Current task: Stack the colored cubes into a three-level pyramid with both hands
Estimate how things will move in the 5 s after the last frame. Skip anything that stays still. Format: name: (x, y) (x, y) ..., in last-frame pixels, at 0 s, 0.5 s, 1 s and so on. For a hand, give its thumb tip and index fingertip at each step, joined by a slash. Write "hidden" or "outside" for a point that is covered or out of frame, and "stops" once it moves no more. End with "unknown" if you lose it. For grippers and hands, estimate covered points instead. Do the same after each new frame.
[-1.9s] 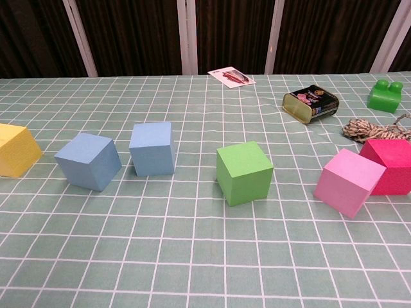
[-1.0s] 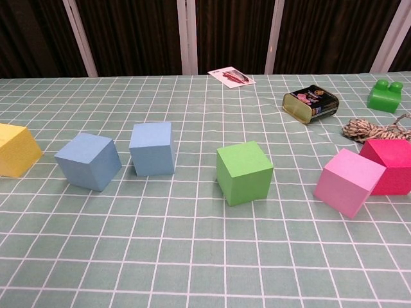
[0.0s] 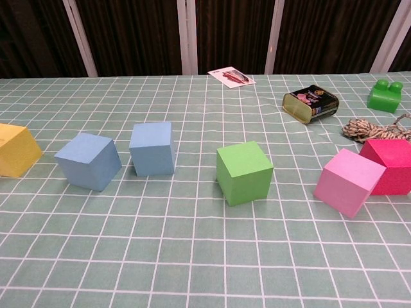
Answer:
light blue cube: (153, 148) (153, 148) (153, 148) (153, 149) (161, 151) (179, 166) (199, 180) (198, 178) stops
left robot hand: outside (78, 128)/(110, 69) (116, 146)/(144, 91) (136, 158)/(161, 109) (147, 164)/(170, 117) (164, 179)/(190, 130) (184, 194)/(211, 142) (186, 192)/(209, 140) (187, 191)/(211, 139) (186, 191)/(213, 138) (183, 192)/(211, 136)

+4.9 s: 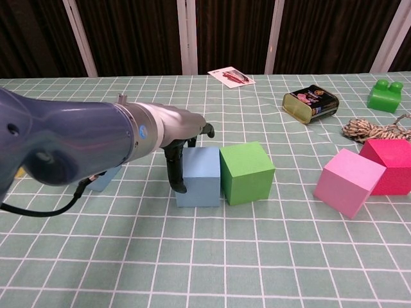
green cube: (246, 173) (246, 173) (246, 173) (246, 173) (246, 173) (246, 173) (246, 173) (246, 173) (247, 173) (248, 178) (255, 177)
left robot hand: (184, 191)/(211, 136) (180, 194)/(211, 137) (159, 160)/(193, 97) (56, 138)/(98, 56) outside outside outside outside outside outside outside
right robot hand: outside outside outside outside outside outside (309, 180)/(255, 120) (272, 185)/(226, 131) (260, 189)/(221, 138) (254, 191)/(218, 138) (259, 190)/(227, 136)

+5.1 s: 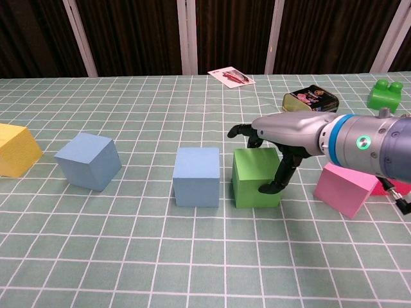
green cube: (257, 177) (258, 178) (254, 178) (254, 178) (252, 178) (250, 180) stops
right robot hand: (261, 189)/(229, 136) (259, 189)/(231, 137) (254, 191)/(227, 137) (253, 191)/(229, 137) (251, 190)/(227, 136) (249, 192)/(225, 138) (248, 191)/(224, 138) (249, 193)/(224, 139) (248, 196)/(220, 140) (249, 181)/(217, 120) (287, 154)/(241, 93)

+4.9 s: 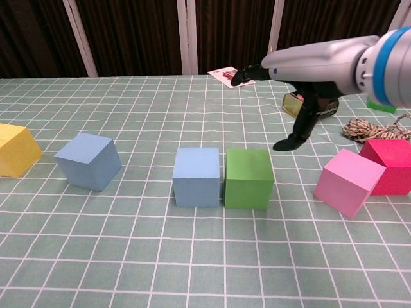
pink cube: (349, 182) (349, 182) (349, 183) (349, 183) (349, 183) (350, 184) (351, 182) (342, 176) (324, 175) (305, 177) (303, 177)
right robot hand: (275, 148)/(233, 84) (336, 178)/(272, 126) (358, 192)/(289, 148) (375, 186)/(301, 145) (390, 183)/(313, 145) (392, 194)/(318, 154) (377, 195)/(312, 149) (362, 189)/(309, 137) (341, 189)/(299, 134) (318, 191)/(282, 136) (313, 192)/(280, 138)

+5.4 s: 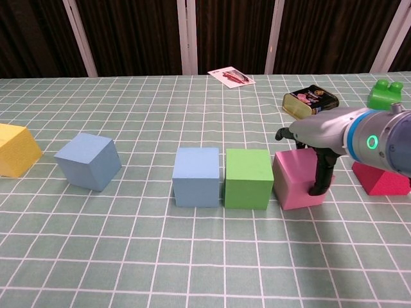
pink cube: (302, 178) (299, 179) (305, 175) (305, 177) (303, 178) (300, 179) (298, 179) (297, 180) (295, 182) stops
right robot hand: (311, 193)/(277, 139) (307, 193)/(275, 139) (313, 189)/(284, 135) (311, 191)/(286, 137) (308, 193)/(286, 138) (304, 194)/(284, 139) (301, 194)/(284, 138) (300, 195)/(284, 139) (298, 198)/(281, 142) stops

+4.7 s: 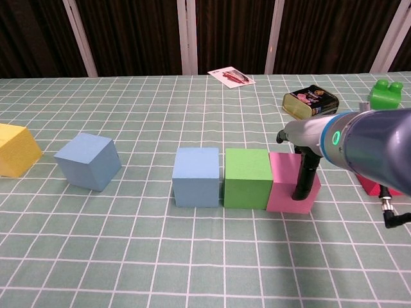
left robot hand: outside outside outside outside outside outside outside outside outside (0, 141)/(23, 83) (9, 150)/(48, 93)
right robot hand: (295, 197)/(279, 142) (295, 196)/(279, 141) (295, 198)/(278, 142) (293, 197)/(276, 142) (292, 199)/(273, 140) (291, 187)/(269, 123) (302, 136)/(277, 60) (381, 154)/(345, 65) (409, 167)/(371, 74) (410, 171)/(371, 75) (409, 174)/(370, 77)

